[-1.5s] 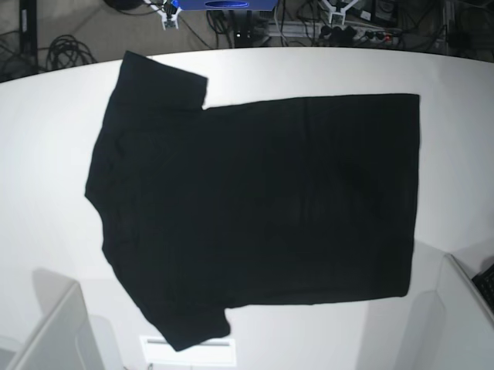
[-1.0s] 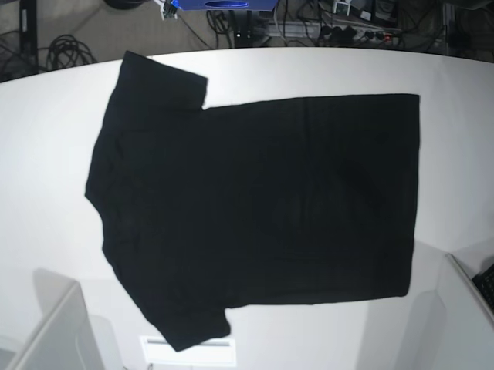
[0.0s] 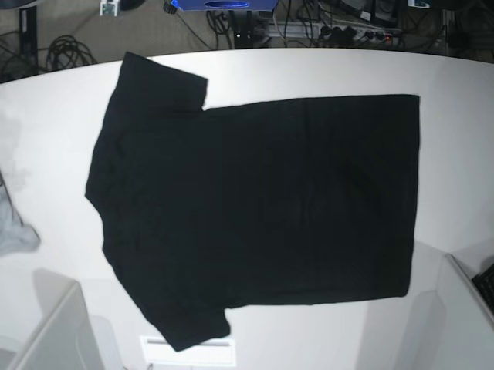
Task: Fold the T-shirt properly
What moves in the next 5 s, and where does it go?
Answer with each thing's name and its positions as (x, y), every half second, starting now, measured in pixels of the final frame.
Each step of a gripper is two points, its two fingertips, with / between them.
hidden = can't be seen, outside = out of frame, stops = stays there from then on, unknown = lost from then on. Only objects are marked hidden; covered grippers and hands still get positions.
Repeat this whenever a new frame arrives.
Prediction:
black T-shirt: (245, 202) (245, 202) (245, 202) (245, 202) (245, 202) (245, 202) (245, 202) (245, 202) (246, 199) (251, 187) (252, 173)
robot's left gripper: (399, 7)/(398, 7) (416, 48)/(416, 48) (423, 83)/(423, 83) (442, 91)/(410, 95) (454, 89)/(427, 94) (451, 95)/(425, 100) (430, 94)/(406, 101) (413, 116)/(392, 125) (391, 116)/(391, 116) (395, 98)/(395, 98) (396, 93)/(396, 93)
robot's right gripper: outside (80, 38)/(80, 38) (102, 100)/(97, 98) (89, 108)/(74, 99) (108, 107)/(94, 99) (137, 103)/(122, 96) (133, 93)/(132, 93) (133, 93)/(132, 93) (133, 93)/(132, 93) (133, 76)/(132, 76) (119, 67)/(118, 67)

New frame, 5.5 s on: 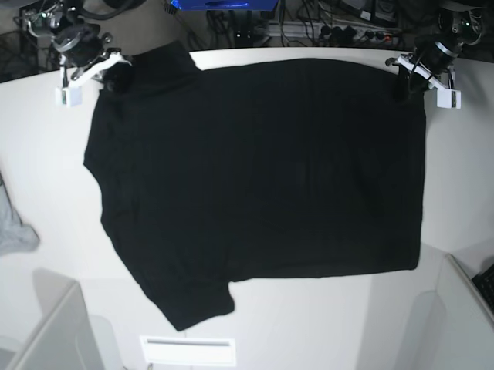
black T-shirt: (252, 173) (252, 184) (252, 196) (252, 205) (259, 208) stops
robot's left gripper: (396, 102)/(395, 102) (388, 119)/(388, 119) (396, 142)/(396, 142) (402, 149)/(402, 149) (411, 155)/(411, 155) (412, 175)/(412, 175) (414, 183)/(414, 183) (414, 185)/(413, 185) (423, 205)/(409, 216) (470, 185)/(455, 197) (463, 139)/(451, 154)
robot's right gripper: (119, 95)/(119, 95) (121, 129)/(121, 129) (110, 159)/(110, 159) (120, 174)/(119, 174) (136, 183)/(135, 183) (136, 187)/(135, 187) (136, 187)/(135, 187) (141, 192)/(131, 188) (140, 198)/(126, 190) (84, 207)/(72, 195) (100, 149)/(92, 133)

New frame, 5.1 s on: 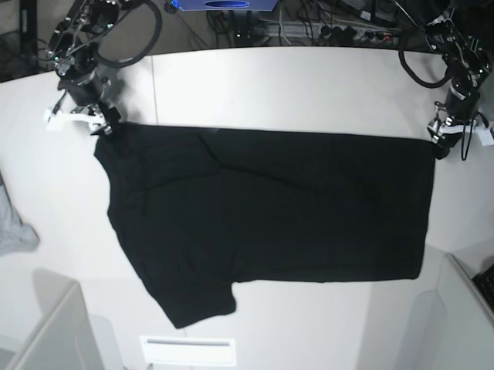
black T-shirt: (259, 210) (259, 210) (259, 210) (263, 203) (262, 179) (262, 157) (263, 147) (266, 143) stops
robot's left gripper: (451, 144)/(440, 158) (438, 156)/(427, 170) (426, 162)/(425, 163) (435, 152)/(433, 153) (436, 130)/(435, 131) (437, 106)/(436, 107) (438, 93)/(437, 94) (440, 87)/(438, 89) (491, 110)/(469, 126) outside/(476, 190) (464, 221)/(433, 227)
robot's right gripper: (105, 144)/(97, 126) (107, 150)/(100, 132) (103, 145)/(99, 134) (100, 135)/(100, 134) (94, 111)/(94, 110) (94, 89)/(93, 88) (92, 83)/(92, 82) (96, 82)/(93, 78) (81, 118)/(71, 104) (68, 185)/(57, 172) (103, 240)/(91, 227)

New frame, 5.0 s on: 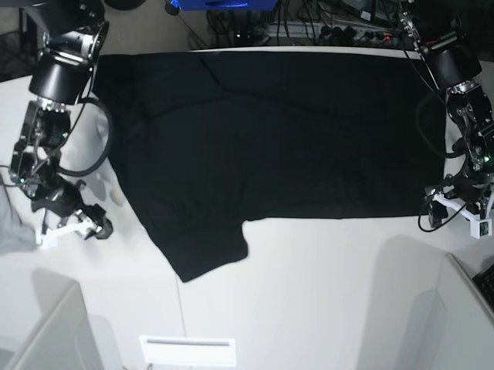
black T-shirt: (266, 143) (266, 143) (266, 143) (266, 143) (266, 143) (266, 143) (266, 143) (265, 143) (264, 142) (262, 141) (262, 133)
robot's left gripper: (464, 221)/(433, 227) (464, 208)/(434, 215) (464, 204)/(434, 210) (474, 196)/(444, 205) (465, 192)/(432, 207) (449, 209)/(416, 223) (439, 213)/(419, 220) (427, 216)/(425, 217) (425, 225)/(424, 225) (424, 220)/(423, 220) (427, 204)/(426, 204)
robot's right gripper: (103, 240)/(91, 227) (143, 260)/(124, 250) (164, 249)/(145, 243) (169, 245)/(159, 242) (163, 241)/(162, 241) (163, 241)/(162, 241) (163, 241)/(162, 241) (159, 241)/(158, 241) (155, 251)/(154, 251) (145, 239)/(145, 239) (136, 222)/(135, 222)

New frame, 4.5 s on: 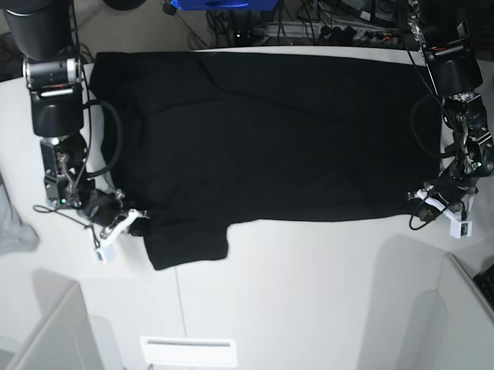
black T-shirt: (262, 141) (262, 133) (263, 124) (264, 116) (265, 107) (265, 104) (265, 101) (266, 101) (265, 107) (263, 135) (261, 162)
robot's left gripper: (424, 220)/(423, 220) (427, 204)/(426, 204) (440, 196)/(439, 196) (445, 183)/(444, 183) (450, 168)/(449, 168) (447, 157)/(445, 157) (448, 138)/(446, 138) (459, 136)/(437, 134) (435, 138)/(427, 137) (428, 129)/(428, 129) (414, 183)/(414, 183)
robot's right gripper: (145, 239)/(145, 239) (136, 222)/(135, 222) (124, 196)/(123, 196) (116, 173)/(115, 173) (108, 147)/(107, 147) (115, 123)/(114, 123) (124, 107)/(123, 107) (126, 108)/(109, 107) (123, 126)/(123, 126) (126, 135)/(126, 135) (123, 178)/(123, 178)

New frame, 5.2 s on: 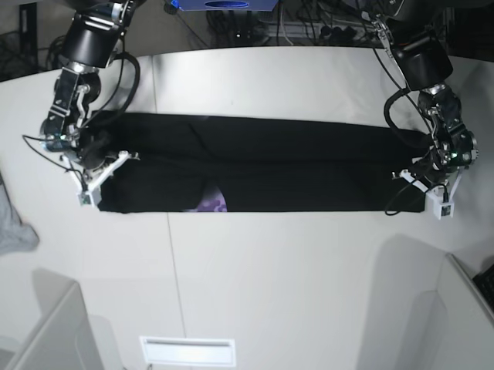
black T-shirt: (261, 165) (261, 165) (261, 165) (262, 165) (268, 166) (275, 167) (268, 166) (255, 166) (244, 166) (236, 166) (232, 166)
robot's left gripper: (415, 190)/(414, 190) (451, 192)/(451, 192) (464, 172)/(433, 185) (435, 180)/(408, 192) (412, 181)/(410, 182) (428, 199)/(425, 199) (401, 190)/(398, 189) (350, 192)/(347, 191) (315, 187)/(312, 186) (288, 195)/(285, 194) (277, 189)/(274, 188)
robot's right gripper: (119, 181)/(119, 181) (107, 189)/(107, 189) (135, 165)/(135, 165) stops

